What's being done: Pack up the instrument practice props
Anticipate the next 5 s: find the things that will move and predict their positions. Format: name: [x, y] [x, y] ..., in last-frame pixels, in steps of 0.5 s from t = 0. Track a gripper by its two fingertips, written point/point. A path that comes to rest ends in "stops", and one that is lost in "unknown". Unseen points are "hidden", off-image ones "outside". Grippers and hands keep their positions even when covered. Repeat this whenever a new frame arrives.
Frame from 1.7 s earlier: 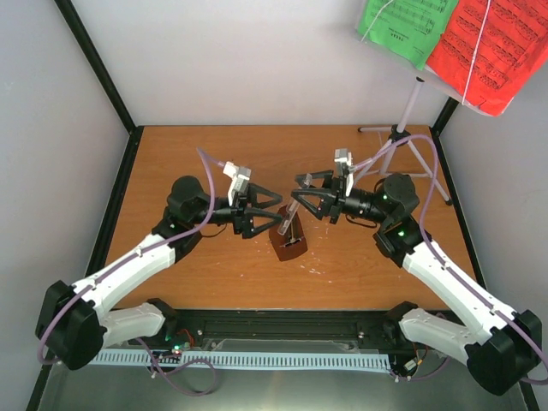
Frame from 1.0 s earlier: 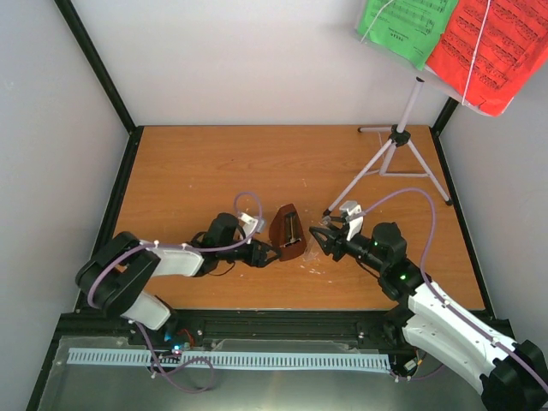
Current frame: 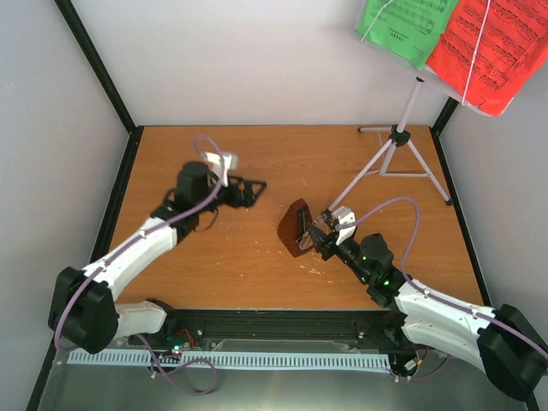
robot's left gripper: [243, 180]/[266, 186] [191, 154]/[224, 158] [191, 154]/[223, 160] [191, 154]/[224, 161] [192, 155]/[225, 162] [193, 155]/[225, 162] [193, 156]/[225, 163] [193, 156]/[225, 163] [194, 156]/[226, 163] [195, 157]/[227, 165] [192, 154]/[224, 162]
robot's right gripper: [307, 223]/[321, 214] [301, 220]/[315, 211] [299, 221]/[313, 211] [298, 221]/[312, 211] [299, 222]/[312, 212] [298, 222]/[312, 212] [298, 221]/[312, 211] [294, 220]/[308, 210] [292, 219]/[308, 208] [288, 224]/[309, 209] [292, 225]/[318, 205]

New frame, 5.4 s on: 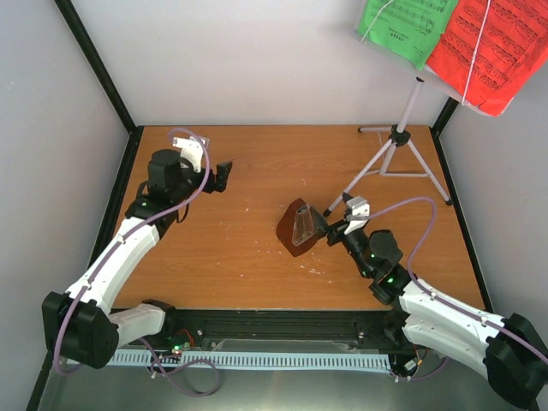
brown wooden metronome: [296, 228] [296, 228] [296, 228] [296, 228] [296, 228] [296, 228] [297, 231] [299, 235] [300, 239] [297, 241] [293, 243]
clear plastic metronome cover: [303, 226] [303, 226] [303, 226] [303, 226] [303, 226] [303, 227] [305, 228] [309, 231] [313, 234] [310, 234] [306, 235]
robot's left gripper: [202, 155]/[233, 164] [273, 175]/[296, 191] [296, 188]/[319, 205] [294, 200]/[313, 217] [295, 205]/[308, 217] [294, 204]/[307, 215] [292, 218]/[312, 232] [282, 226]/[299, 243] [274, 208]/[290, 227] [272, 203]/[288, 226] [295, 216]/[302, 239]
robot's right gripper: [312, 207]/[343, 194] [335, 204]/[366, 200] [335, 206]/[366, 203] [334, 207]/[364, 204] [333, 207]/[364, 205] [334, 207]/[364, 205] [335, 210]/[365, 210] [343, 224]/[368, 231] [321, 231]/[340, 233] [303, 210]/[327, 208] [329, 218]/[354, 217]

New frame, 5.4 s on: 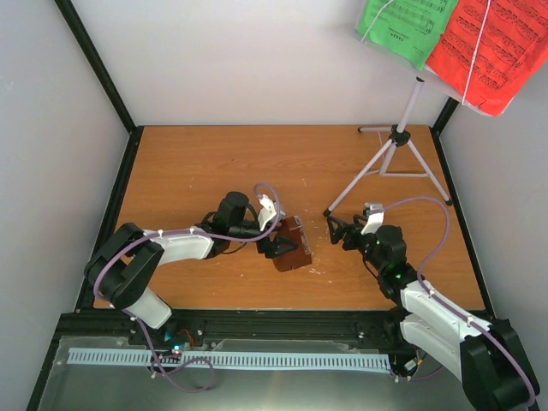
brown wooden metronome: [290, 245] [287, 238] [283, 231] [281, 228] [281, 231] [281, 233] [295, 271] [298, 281] stops
clear plastic metronome cover: [303, 235] [297, 226] [291, 216] [288, 212] [289, 216] [290, 220] [307, 262] [311, 273] stops
robot's left gripper: [291, 228]/[297, 247] [286, 220]/[295, 234] [272, 208]/[281, 217] [273, 208]/[282, 217] [273, 207]/[282, 217] [275, 213]/[283, 225] [297, 258]/[302, 279] [295, 253]/[303, 284] [277, 187]/[293, 214] [219, 155]/[244, 167] [209, 157]/[237, 168]
robot's right gripper: [329, 217]/[354, 216] [316, 225]/[338, 216] [289, 250]/[309, 233] [281, 254]/[301, 235] [287, 248]/[299, 237] [288, 246]/[310, 228] [331, 205]/[366, 200] [328, 213]/[361, 208] [343, 188]/[381, 188] [395, 142]/[426, 155] [397, 106]/[422, 108]

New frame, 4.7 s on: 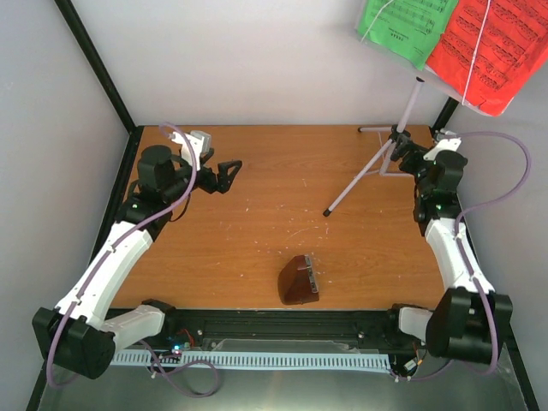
white tripod music stand: [420, 98] [420, 98] [401, 100] [358, 103] [307, 107] [300, 108] stops
red music sheet: [490, 50] [490, 50] [472, 48] [431, 47] [370, 49] [361, 51] stops
green music sheet: [408, 27] [408, 27] [383, 29] [326, 36] [263, 43] [257, 43] stops
robot's left gripper: [213, 151]/[240, 163] [208, 156]/[237, 168] [207, 156]/[236, 168] [207, 157]/[236, 169] [207, 158]/[236, 170] [207, 159]/[236, 171] [195, 156]/[227, 166] [194, 157]/[226, 166] [196, 157]/[227, 167] stops
robot's right gripper: [400, 136]/[429, 148] [398, 100]/[417, 100] [397, 100]/[402, 99] [338, 107]/[342, 105] [290, 117]/[294, 114] [282, 139]/[311, 127] [384, 140]/[411, 152] [424, 104]/[443, 102] [392, 88]/[403, 79] [390, 79]/[400, 71] [394, 63]/[405, 53]

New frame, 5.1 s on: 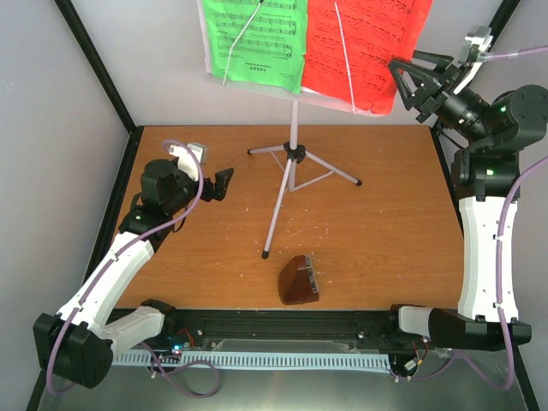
red music sheet: [360, 51] [362, 51] [361, 51] [363, 51] [364, 51] [427, 55] [479, 98] [439, 157] [385, 208] [372, 231] [370, 232]
robot's left gripper: [202, 159]/[232, 170] [230, 104]/[247, 118] [314, 68]/[324, 81] [345, 62]/[349, 69] [355, 63]/[355, 64] [355, 63]/[356, 64] [354, 70]/[360, 85] [339, 117]/[341, 150] [301, 168]/[310, 197] [262, 187]/[282, 201] [234, 176]/[258, 183]
robot's right gripper: [390, 62]/[400, 53] [383, 61]/[385, 60] [385, 60]/[385, 59] [383, 60]/[384, 60] [380, 63]/[381, 63] [427, 75]/[427, 75] [489, 148]/[489, 148] [434, 190]/[435, 190] [379, 225]/[379, 225] [370, 241]/[376, 250] [388, 207]/[407, 228]

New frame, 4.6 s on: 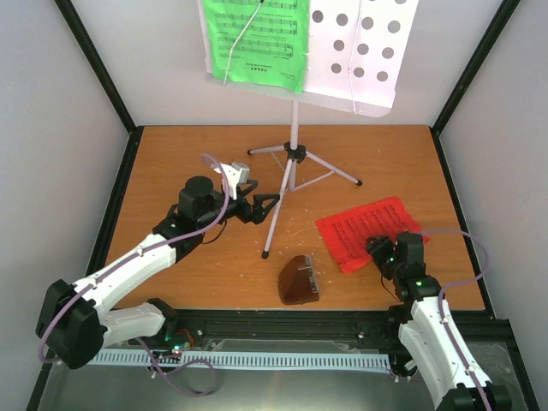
robot's left gripper: [257, 183]/[278, 196] [223, 172]/[247, 177] [187, 176]/[210, 172] [183, 161]/[208, 163] [190, 151]/[214, 158] [193, 150]/[216, 159] [194, 153]/[216, 161] [185, 118]/[209, 128] [203, 43]/[218, 57] [230, 30]/[238, 40] [240, 32]/[245, 38]
robot's right gripper: [369, 239]/[379, 254] [379, 202]/[399, 218] [288, 216]/[308, 200] [261, 146]/[285, 121] [269, 94]/[304, 85] [279, 83]/[308, 80] [280, 72]/[300, 72] [276, 66]/[288, 65] [284, 59]/[284, 59] [281, 63]/[282, 63] [280, 65]/[281, 65]

